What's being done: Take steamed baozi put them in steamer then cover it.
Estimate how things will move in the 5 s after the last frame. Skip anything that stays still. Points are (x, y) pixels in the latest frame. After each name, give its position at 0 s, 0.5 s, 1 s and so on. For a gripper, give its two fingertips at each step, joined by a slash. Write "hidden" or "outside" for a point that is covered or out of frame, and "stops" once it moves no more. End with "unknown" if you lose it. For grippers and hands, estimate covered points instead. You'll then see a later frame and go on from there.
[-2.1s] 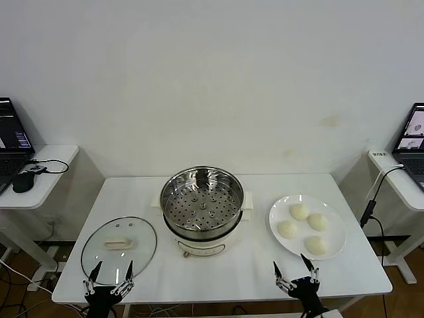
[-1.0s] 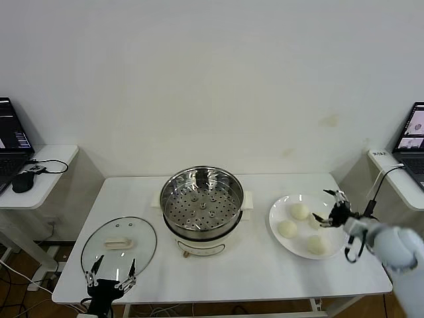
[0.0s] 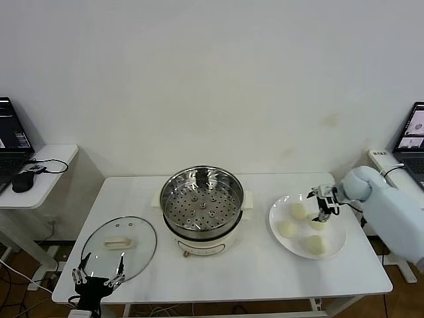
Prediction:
white baozi: (299, 211) (299, 211) (299, 211) (300, 209) (300, 193) (264, 187) (228, 181) (203, 180) (200, 186) stops
robot's left gripper: (90, 253)/(122, 257) (85, 254)/(117, 258) (84, 255)/(116, 258) (83, 254)/(116, 258) (83, 250)/(116, 254) (83, 247)/(115, 251) (77, 247)/(110, 251) (76, 247)/(109, 251) (77, 247)/(110, 251) (76, 248)/(109, 251) (80, 244)/(113, 248)
robot's right gripper: (308, 199)/(312, 221) (302, 203)/(306, 223) (301, 205)/(304, 221) (302, 205)/(305, 219) (298, 182)/(302, 197) (260, 156)/(265, 172) (213, 167)/(223, 181) (198, 175)/(211, 185) (192, 179)/(208, 188) (194, 168)/(213, 182) (245, 164)/(256, 187)

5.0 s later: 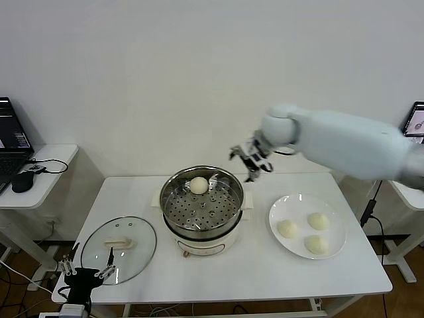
white baozi: (288, 229) (288, 229) (288, 229) (288, 229) (288, 227) (287, 210) (257, 175) (202, 185) (184, 197) (181, 200) (181, 200)
robot's right gripper: (240, 163)/(252, 185) (291, 193)/(298, 218) (299, 211)/(305, 235) (288, 218)/(293, 239) (286, 222)/(290, 237) (289, 201)/(292, 217) (252, 164)/(254, 182) (200, 177)/(201, 195) (182, 191)/(182, 209) (193, 179)/(196, 202) (255, 177)/(262, 201)

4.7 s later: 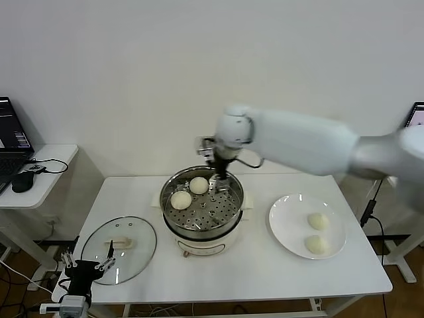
white baozi: (317, 244) (317, 244) (317, 244) (317, 244) (316, 241) (312, 224) (308, 207) (268, 203) (221, 202) (199, 211) (200, 217)
robot's left gripper: (79, 237)/(112, 241) (88, 241)/(120, 246) (93, 246)/(124, 252) (90, 248)/(121, 253) (89, 247)/(120, 252) (87, 246)/(119, 251) (85, 243)/(117, 248) (83, 241)/(115, 246) (74, 242)/(107, 245) (70, 244)/(104, 247) (69, 244)/(103, 246)
robot's right gripper: (218, 171)/(223, 194) (282, 191)/(289, 215) (312, 220)/(320, 245) (317, 231)/(325, 255) (315, 234)/(321, 254) (316, 236)/(320, 252) (310, 206)/(314, 223) (262, 165)/(266, 182) (207, 183)/(217, 199) (194, 206)/(208, 219) (195, 197)/(214, 215)

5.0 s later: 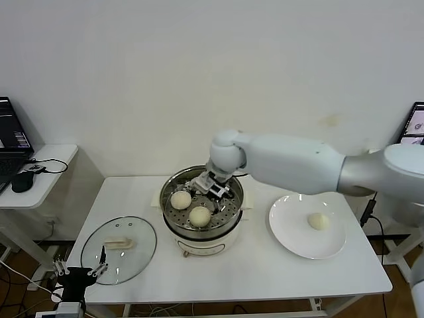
white baozi: (318, 221) (318, 221) (318, 221) (318, 221) (318, 221) (317, 220) (307, 211) (282, 192) (257, 172) (241, 179) (227, 193)
robot's right gripper: (195, 197)/(214, 215) (244, 175)/(257, 198) (306, 191)/(314, 215) (329, 206)/(336, 229) (321, 208)/(326, 229) (318, 212)/(322, 230) (319, 212)/(321, 227) (313, 185)/(315, 201) (265, 160)/(268, 177) (224, 177)/(225, 194) (222, 189)/(223, 206)

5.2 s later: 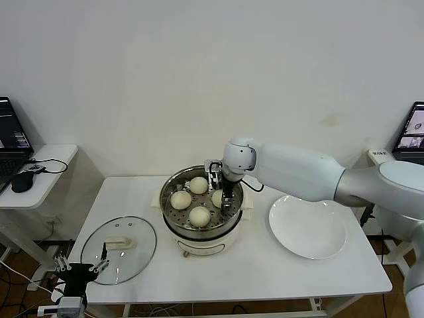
glass lid with cream handle: (119, 250) (119, 250) (119, 250) (119, 250) (119, 250) (119, 250) (119, 250) (119, 250) (117, 249) (108, 239) (100, 213)
robot's left gripper: (71, 240)/(104, 243) (70, 241)/(103, 243) (77, 244)/(110, 246) (81, 246)/(113, 249) (97, 249)/(116, 262) (103, 236)/(114, 251) (106, 224)/(115, 240) (108, 220)/(115, 234) (111, 225)/(113, 230) (99, 219)/(100, 220) (84, 187)/(85, 189)
robot's right gripper: (222, 189)/(224, 208) (226, 175)/(226, 198) (235, 165)/(225, 189) (271, 174)/(249, 189) (323, 221)/(297, 226) (340, 243)/(313, 245) (344, 254)/(316, 256) (340, 259)/(312, 260) (335, 259)/(308, 261) (332, 259)/(305, 262) (326, 259)/(299, 263)

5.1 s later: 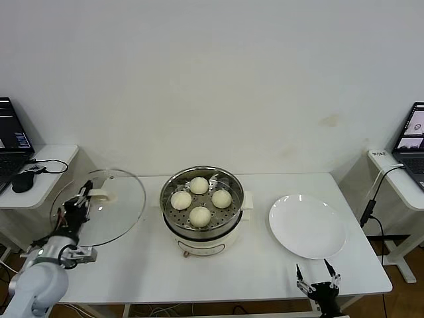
glass lid with cream handle: (98, 207) (146, 199) (178, 197) (196, 196) (201, 197) stops
robot's left gripper: (89, 181)/(90, 183) (139, 172)/(140, 174) (178, 165)/(178, 167) (192, 167)/(193, 169) (196, 171)/(197, 173) (197, 172)/(198, 174) (196, 169)/(198, 179) (172, 180)/(186, 200) (129, 225)/(159, 234) (110, 264)/(141, 264) unknown
robot's right gripper: (325, 260)/(298, 264) (322, 261)/(295, 265) (315, 263)/(288, 267) (311, 264)/(285, 269) (309, 265)/(283, 271) (307, 266)/(281, 272) (305, 266)/(280, 272) (306, 266)/(281, 272) (304, 264)/(278, 272) (298, 266)/(272, 274) unknown

